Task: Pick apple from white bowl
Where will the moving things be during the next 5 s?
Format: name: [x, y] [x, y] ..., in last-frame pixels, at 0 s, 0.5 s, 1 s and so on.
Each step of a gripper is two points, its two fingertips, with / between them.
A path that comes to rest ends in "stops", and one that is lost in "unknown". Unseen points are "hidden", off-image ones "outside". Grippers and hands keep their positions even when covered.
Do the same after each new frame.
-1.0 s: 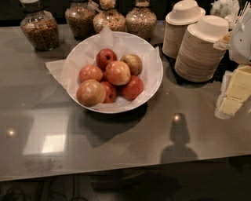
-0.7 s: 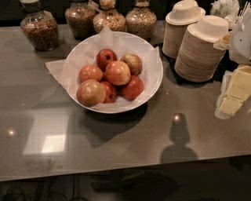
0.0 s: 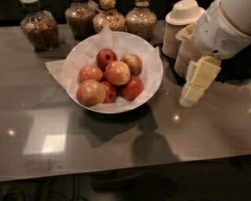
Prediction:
robot gripper: [185, 104]/[176, 37] [169, 98]/[155, 30] [160, 99]/[150, 32] [147, 99]/[141, 35] [134, 96]/[131, 35] [124, 93]/[123, 37] [119, 93]/[118, 43] [117, 91]/[117, 45] [116, 90]/[116, 49] [117, 93]/[118, 53] [118, 95]/[119, 57]

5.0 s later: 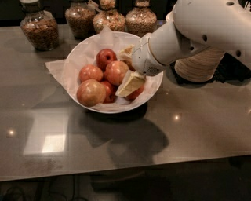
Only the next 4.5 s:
red-yellow apple: [118, 73] [118, 73] [118, 73] [118, 73] [118, 73] [121, 66] [127, 53] [123, 53] [118, 53] [116, 63]
robot gripper: [118, 95]/[119, 57] [117, 93]/[119, 59] [117, 89]/[119, 61] [117, 87]/[119, 62] [117, 87]/[119, 62] [119, 79]/[123, 55] [124, 66]/[130, 42] [121, 65]/[126, 41] [119, 65]/[121, 39] [118, 75]/[118, 48]

